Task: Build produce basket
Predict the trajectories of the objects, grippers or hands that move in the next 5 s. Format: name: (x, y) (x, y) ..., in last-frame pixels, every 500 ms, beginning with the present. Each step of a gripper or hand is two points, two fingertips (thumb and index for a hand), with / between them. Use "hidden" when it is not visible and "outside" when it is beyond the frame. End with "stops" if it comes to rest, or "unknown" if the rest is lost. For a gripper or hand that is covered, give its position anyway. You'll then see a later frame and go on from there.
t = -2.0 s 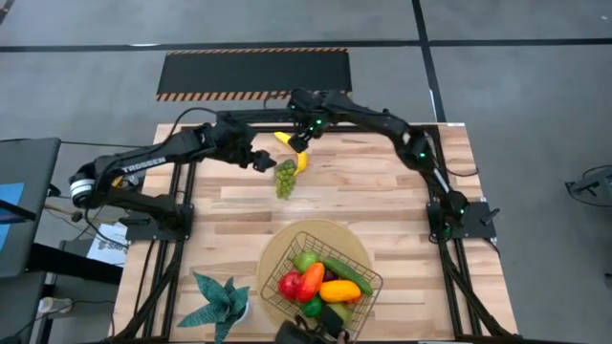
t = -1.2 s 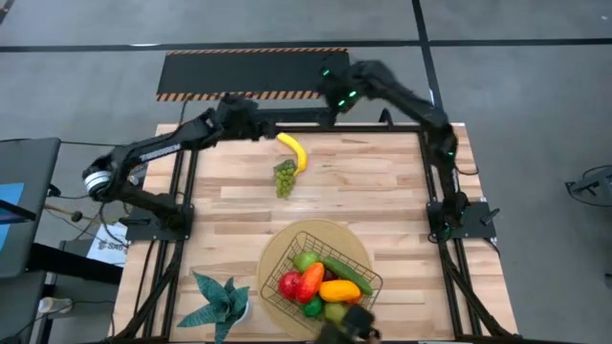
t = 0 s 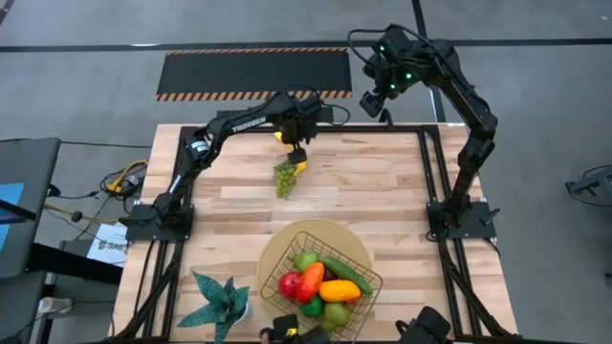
hand on the left: (277, 342)/(265, 333) (279, 340)/(277, 320) outside outside outside outside (323, 328)/(295, 331) (322, 327)/(296, 331) (321, 327)/(297, 331) outside outside
robot's left gripper: (293, 141)/(298, 157) (300, 139)/(298, 156) (295, 132)/(307, 144) (279, 134)/(295, 136) (291, 144)/(304, 143) (307, 115)/(313, 113) (320, 118)/(320, 118) (338, 109)/(338, 109) (318, 117)/(318, 117) (296, 123)/(296, 123) (294, 135)/(294, 135)
robot's right gripper: (362, 106)/(374, 92) (362, 106)/(374, 92) (362, 106)/(374, 93) (363, 108)/(375, 94) (364, 107)/(375, 93) (368, 102)/(381, 89) (369, 100)/(382, 88) (371, 100)/(384, 87) (370, 99)/(383, 86) (378, 92)/(392, 81) (378, 90)/(393, 79)

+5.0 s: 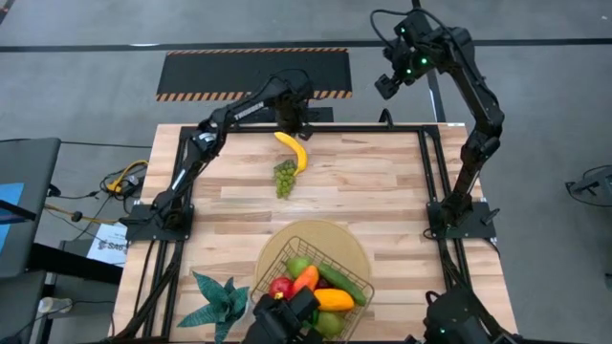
wire basket: (313, 292) (313, 292) (305, 285) (305, 285) (304, 284) (304, 283) (303, 283) (280, 281) (274, 279) stops
red pomegranate: (282, 290) (281, 291) (273, 285) (273, 285) (272, 282) (272, 280) (272, 278) (255, 266) (253, 259) stops
red-orange mango: (304, 286) (304, 286) (295, 280) (295, 280) (294, 279) (293, 277) (293, 276) (274, 271) (269, 268) stops
yellow-orange mango: (333, 299) (333, 298) (324, 291) (324, 291) (322, 291) (321, 290) (319, 290) (295, 291) (287, 291) stops
green cucumber: (342, 282) (341, 281) (334, 275) (334, 275) (333, 275) (332, 275) (331, 274) (311, 280) (304, 283) stops
hand on the right: outside outside outside (355, 341)/(350, 325) outside outside outside (363, 334)/(360, 314) (357, 328)/(344, 304) outside outside
robot's left gripper: (294, 135)/(294, 135) (283, 140)/(283, 140) (274, 124)/(274, 124) (262, 113)/(262, 113) (251, 118)/(263, 129) (231, 111)/(245, 122) (219, 119)/(238, 126) (242, 127)/(259, 131) (262, 144)/(278, 146) (291, 145)/(304, 145) (307, 154)/(322, 153)
robot's right gripper: (378, 90)/(393, 79) (334, 115)/(344, 109) (314, 139)/(325, 131) (326, 151)/(324, 137) (341, 163)/(334, 150) (348, 173)/(338, 160) (348, 139)/(354, 129) (326, 145)/(328, 132) (321, 144)/(314, 130) (330, 148)/(328, 133) (367, 138)/(370, 126)

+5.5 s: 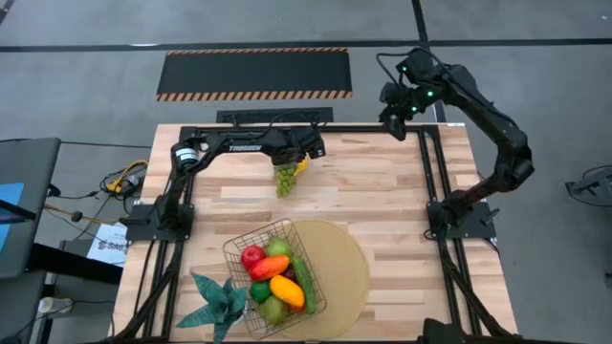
yellow banana: (297, 150) (306, 149) (319, 147) (338, 135) (332, 125) (330, 129) (328, 127) (329, 127) (321, 143) (309, 177) (302, 208)
robot's left gripper: (298, 155)/(313, 153) (304, 166)/(314, 163) (327, 162)/(330, 161) (339, 155)/(342, 157) (336, 150)/(339, 152) (332, 155)/(335, 158) (330, 151)/(334, 154) (333, 153)/(336, 155) (309, 166)/(317, 174) (258, 164)/(263, 175) (249, 179)/(253, 193)
robot's right gripper: (376, 131)/(380, 118) (377, 133)/(380, 120) (378, 135)/(381, 121) (369, 141)/(372, 135) (347, 128)/(345, 124) (342, 139)/(340, 137) (334, 139)/(334, 135) (325, 133)/(325, 132) (329, 132)/(328, 131) (298, 207)/(299, 203) (285, 261)/(286, 256)

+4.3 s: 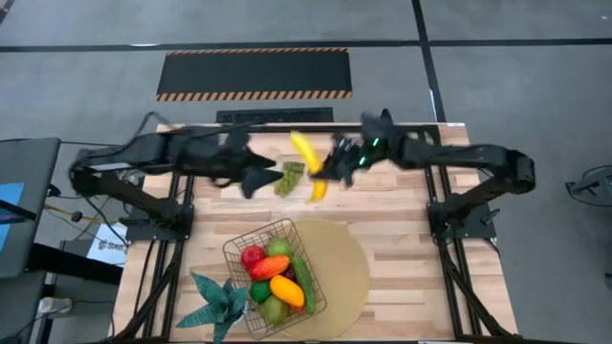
yellow banana: (312, 164) (305, 196) (298, 227) (291, 258) (293, 256) (297, 255) (310, 257) stops
wire basket: (274, 279) (274, 279) (274, 279) (274, 279) (278, 277) (287, 276) (314, 282) (321, 279) stops
potted plant: (218, 306) (218, 306) (218, 306) (218, 306) (218, 306) (216, 308) (208, 321) stops
round tan placemat: (312, 279) (312, 279) (312, 279) (312, 279) (312, 279) (315, 277) (326, 269) stops
red pomegranate: (253, 258) (253, 258) (253, 258) (253, 258) (257, 256) (264, 260) (284, 282) (292, 285) stops
red-orange mango: (269, 268) (267, 268) (266, 268) (265, 269) (269, 266) (279, 272) (318, 308) (329, 305) stops
yellow-orange mango: (287, 290) (287, 290) (287, 290) (287, 290) (291, 289) (300, 286) (335, 280) stops
green cucumber: (304, 283) (304, 283) (304, 283) (304, 283) (308, 282) (316, 278) (339, 261) (343, 257) stops
robot's left gripper: (277, 164)/(284, 174) (249, 173)/(253, 186) (249, 180)/(252, 197) (236, 192)/(244, 208) (241, 204)/(250, 220) (242, 205)/(250, 221) (241, 204)/(251, 219) (242, 202)/(251, 218) (243, 185)/(256, 198) (276, 156)/(290, 168) (284, 160)/(298, 166)
robot's right gripper: (311, 171)/(310, 168) (285, 249)/(286, 244) (293, 273)/(296, 261) (295, 253)/(300, 240) (306, 260)/(313, 246) (311, 259)/(314, 254) (321, 248)/(321, 248) (326, 246)/(328, 240) (307, 206)/(313, 193) (335, 165)/(342, 153) (345, 158)/(352, 147)

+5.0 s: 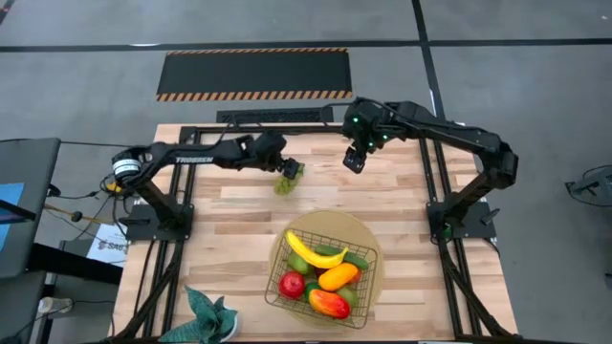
green grape bunch: (289, 178) (290, 179) (312, 207) (316, 211) (314, 210) (314, 204) (313, 190) (310, 199) (316, 243) (306, 282) (312, 281)
robot's left gripper: (284, 160)/(298, 166) (286, 171)/(300, 175) (331, 187)/(338, 189) (309, 173)/(317, 177) (289, 164)/(298, 171) (287, 172)/(296, 180) (279, 171)/(286, 180) (272, 168)/(276, 177) (267, 174)/(270, 185) stops
robot's right gripper: (345, 158)/(352, 147) (348, 156)/(355, 144) (353, 169)/(359, 157) (331, 195)/(335, 184) (328, 215)/(330, 204) (328, 213)/(328, 212) (320, 188)/(320, 188) (316, 211)/(316, 211) (329, 256)/(329, 256) (315, 287)/(315, 287) (322, 285)/(321, 277)

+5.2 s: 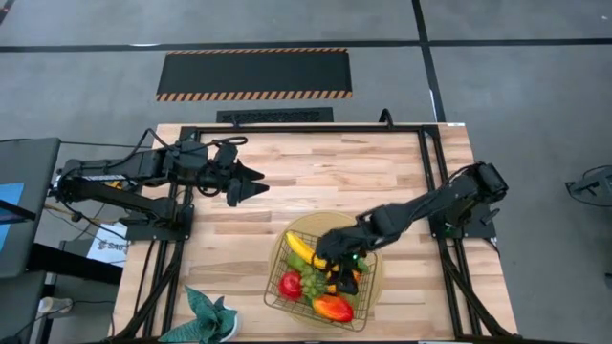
robot's left gripper: (265, 177)/(269, 187) (259, 164)/(255, 175) (244, 160)/(238, 182) (248, 182)/(243, 198) (244, 187)/(240, 203) (246, 189)/(245, 204) stops
robot's right gripper: (327, 285)/(326, 271) (353, 227)/(346, 207) (393, 177)/(390, 155) (388, 190)/(385, 173) (381, 202)/(377, 187) (377, 203)/(376, 189) (376, 208)/(376, 195) stops

